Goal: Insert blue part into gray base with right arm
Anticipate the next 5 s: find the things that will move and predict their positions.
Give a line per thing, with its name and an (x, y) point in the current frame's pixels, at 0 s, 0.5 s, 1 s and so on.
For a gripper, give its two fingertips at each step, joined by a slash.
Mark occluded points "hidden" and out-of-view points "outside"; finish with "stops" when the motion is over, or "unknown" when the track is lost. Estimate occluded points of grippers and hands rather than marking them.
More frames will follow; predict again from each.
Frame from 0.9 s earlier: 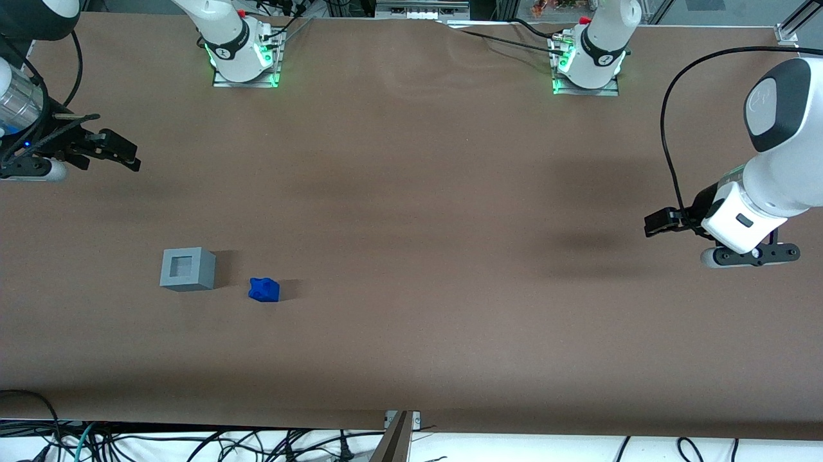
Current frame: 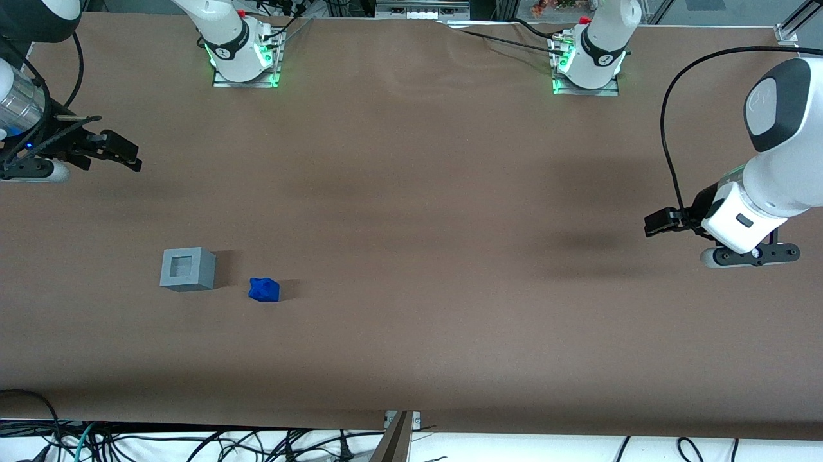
blue part: (264, 290) (264, 290) (264, 290) (264, 290) (264, 290) (264, 290) (263, 290) (262, 290) (260, 290) (224, 283) (176, 273)
gripper: (91, 167)/(137, 168) (91, 167)/(137, 168) (93, 167)/(139, 168) (96, 168)/(142, 168) (156, 216)/(200, 212) (210, 284)/(249, 279) (233, 291)/(270, 288) (238, 292)/(273, 291) (246, 292)/(273, 291) (243, 300)/(262, 299) (173, 275)/(195, 274)

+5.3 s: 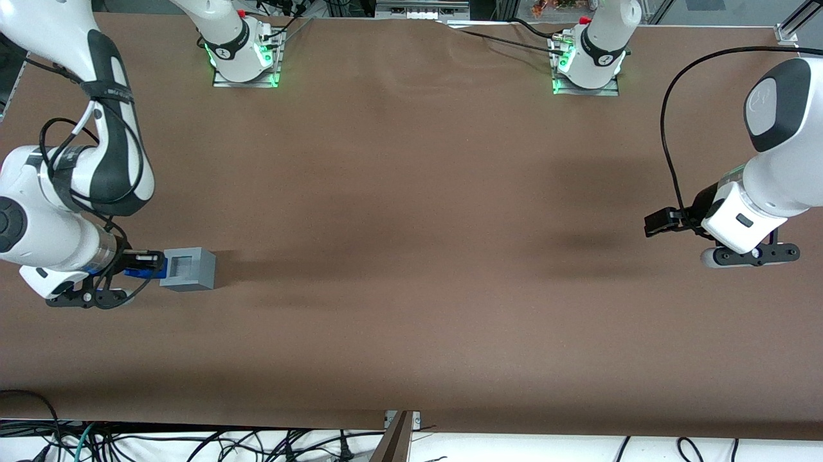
blue part: (148, 267) (168, 264) stops
gripper: (137, 268)/(160, 267) (157, 266)/(178, 266) (160, 267)/(180, 266) (162, 266)/(182, 263) (163, 265)/(183, 263) (163, 266)/(183, 264) (162, 267)/(183, 265) (163, 267)/(183, 265) (164, 267)/(185, 265) (140, 259)/(180, 255) (70, 190)/(120, 185)

